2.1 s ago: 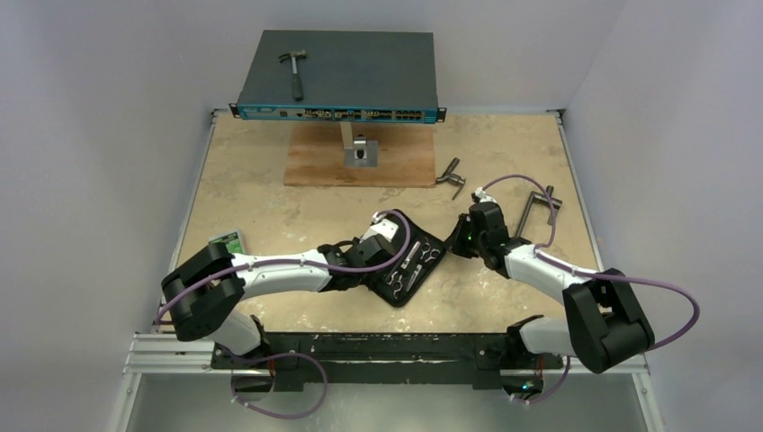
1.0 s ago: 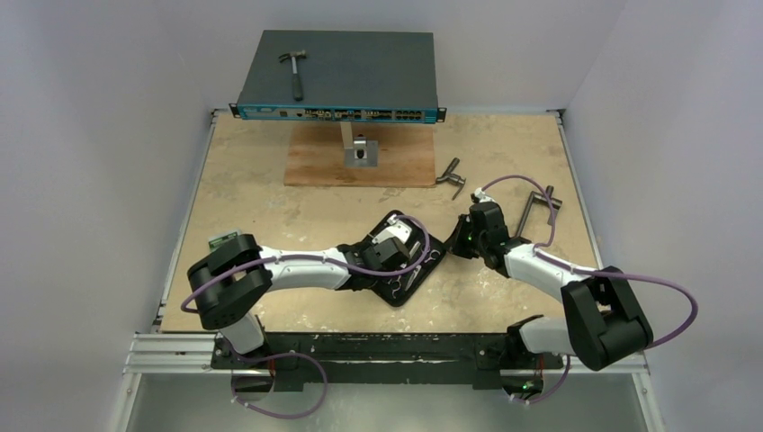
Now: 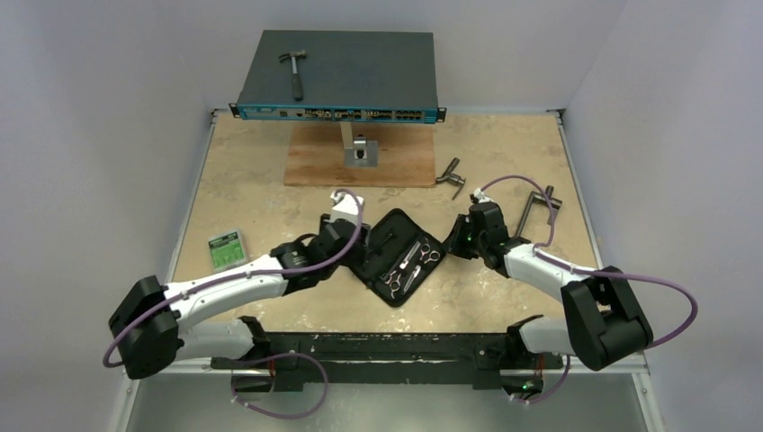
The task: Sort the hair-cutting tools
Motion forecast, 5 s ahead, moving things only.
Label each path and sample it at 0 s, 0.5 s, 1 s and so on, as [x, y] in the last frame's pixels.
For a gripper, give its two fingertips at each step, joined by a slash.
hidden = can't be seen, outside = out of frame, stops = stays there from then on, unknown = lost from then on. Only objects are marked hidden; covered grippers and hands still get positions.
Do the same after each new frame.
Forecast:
black zippered scissors case: [397, 257] [397, 257] [402, 259] [406, 262] [408, 265] stops
robot's left gripper: [342, 241]/[364, 247] [338, 249]/[359, 248] [359, 250]/[369, 251] [386, 257]/[396, 263] [392, 267]/[402, 274] [401, 278]/[411, 287] [407, 282]/[418, 291] [392, 266]/[407, 276] stops
robot's right gripper: [443, 245]/[448, 247] [437, 245]/[449, 248] [436, 246]/[448, 249] [436, 246]/[448, 249] [437, 242]/[449, 246] [441, 231]/[453, 236] [438, 254]/[441, 255] [436, 256]/[439, 257] [435, 255]/[443, 259] [433, 265]/[445, 271] [428, 264]/[435, 268]

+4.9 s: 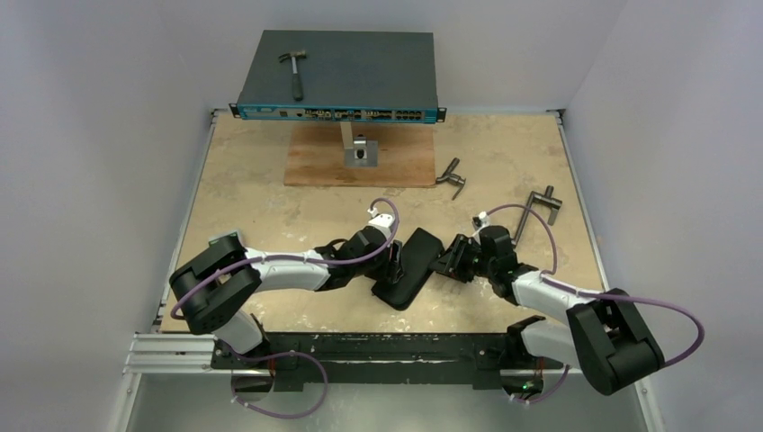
robot's left gripper: [388, 266]/[403, 272] [387, 268]/[402, 272] [380, 267]/[396, 272] [350, 263]/[367, 267] [344, 282]/[361, 286] [359, 292]/[372, 297] [369, 287]/[378, 289] [369, 284]/[370, 285] [368, 284]/[369, 284] [376, 300]/[376, 300] [371, 304]/[372, 304]
robot's right gripper: [429, 265]/[436, 269] [422, 265]/[429, 269] [419, 267]/[420, 268] [418, 264]/[419, 265] [417, 253]/[418, 255] [417, 255]/[418, 256] [420, 260]/[421, 261] [422, 261]/[422, 263] stops

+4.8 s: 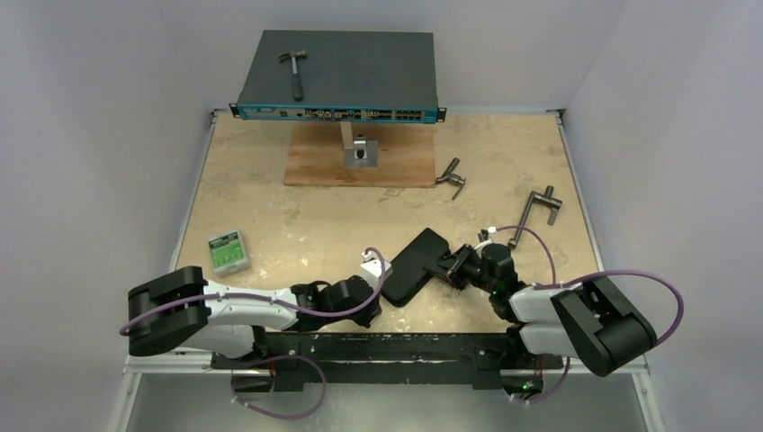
black zippered scissors case: [414, 266] [412, 267] [412, 267] [412, 266] [413, 263] [412, 263] [409, 259] [399, 258] [394, 259] [393, 261] [399, 261]
robot's left gripper: [380, 309]/[381, 309] [349, 282]/[368, 289] [358, 288]/[374, 295] [351, 267]/[374, 276] [366, 260]/[390, 274] [379, 250]/[402, 265] [383, 253]/[388, 256] [375, 260]/[376, 260] [351, 268]/[371, 271] [333, 270]/[356, 272] [353, 269]/[363, 269]
robot's right gripper: [426, 265]/[427, 266] [427, 265]/[427, 266] [425, 261]/[426, 264] [414, 241]/[421, 248] [409, 234]/[416, 242] [406, 228]/[413, 236] [417, 227]/[426, 234] [424, 238]/[431, 242] [425, 244]/[435, 248] [426, 246]/[436, 250] [416, 243]/[425, 245]

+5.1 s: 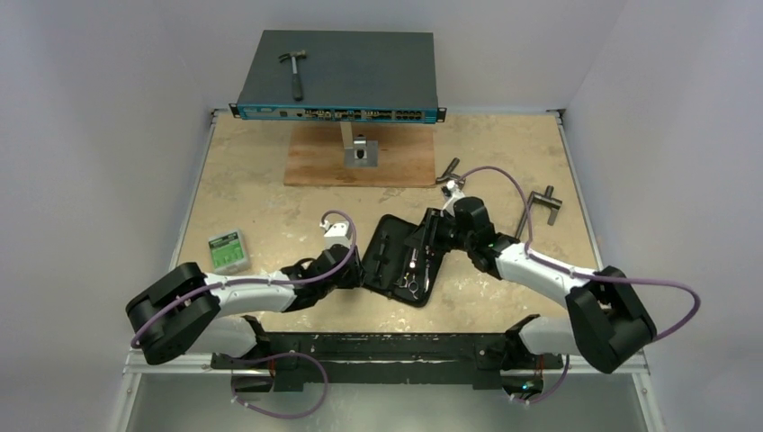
robot's left gripper: [358, 272]/[365, 272] [363, 282]/[369, 283] [363, 283]/[369, 284] stops
robot's right gripper: [406, 241]/[415, 242] [403, 249]/[412, 252] [400, 249]/[410, 252] [396, 255]/[401, 256] [395, 258]/[398, 259] [397, 264]/[401, 265] [390, 275]/[393, 276] [394, 258]/[397, 258] [395, 257]/[403, 258] [432, 269]/[444, 271] [430, 269]/[435, 270]

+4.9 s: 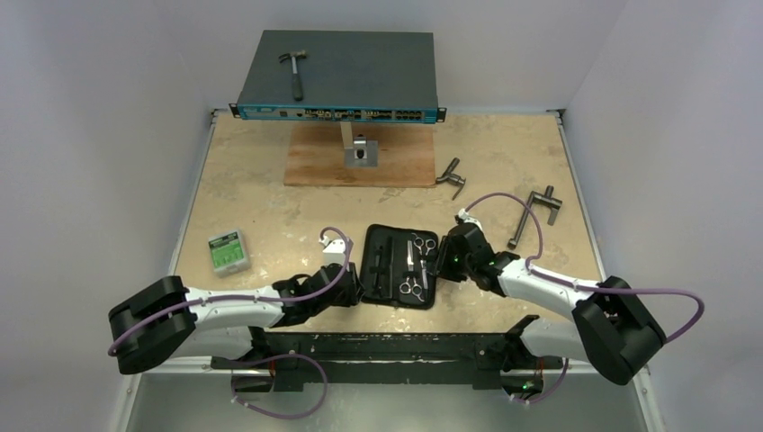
black zippered scissors case: [398, 266] [399, 260] [400, 257] [400, 255] [399, 255] [399, 255] [399, 255] [396, 253] [385, 257] [365, 259] [349, 255]
robot's left gripper: [359, 288]/[364, 289] [364, 285]/[369, 285] [377, 283]/[382, 284] [379, 283]/[389, 286] [356, 278]/[374, 281] [354, 255]/[374, 255] [385, 245]/[402, 245] [389, 249]/[395, 248] [381, 249]/[382, 249] [347, 258]/[347, 258] [336, 254]/[337, 253]
robot's right gripper: [429, 269]/[435, 271] [430, 258]/[432, 259] [411, 249]/[413, 249] [393, 248]/[399, 248] [390, 249]/[402, 248] [393, 247]/[409, 245] [415, 268]/[433, 269] [410, 265]/[426, 265] [405, 259]/[422, 258] [402, 258]/[417, 257] [395, 289]/[405, 286]

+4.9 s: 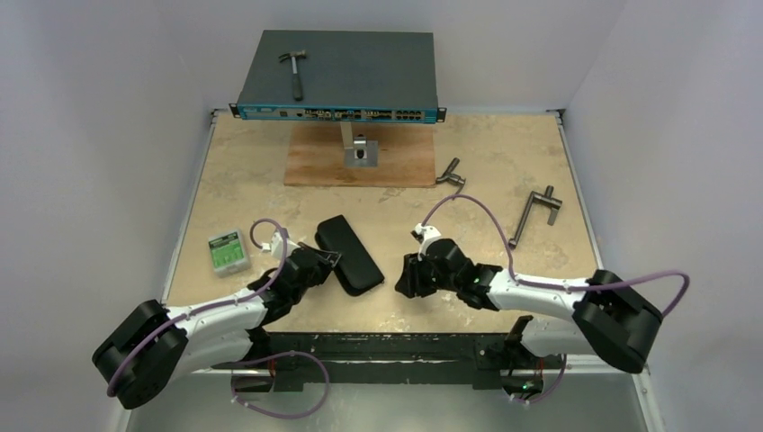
black zippered scissors case: [349, 255] [347, 255] [346, 254] [344, 253] [343, 254] [342, 256] [342, 256] [344, 257] [342, 254] [336, 250] [331, 246]
robot's right gripper: [396, 286]/[406, 283] [380, 282]/[390, 278] [378, 277]/[385, 275] [378, 276]/[384, 274] [379, 275]/[381, 274] [381, 280]/[383, 279] [367, 270]/[386, 262] [367, 275]/[386, 267] [372, 271]/[391, 263] [386, 279]/[405, 273] [383, 280]/[401, 273]

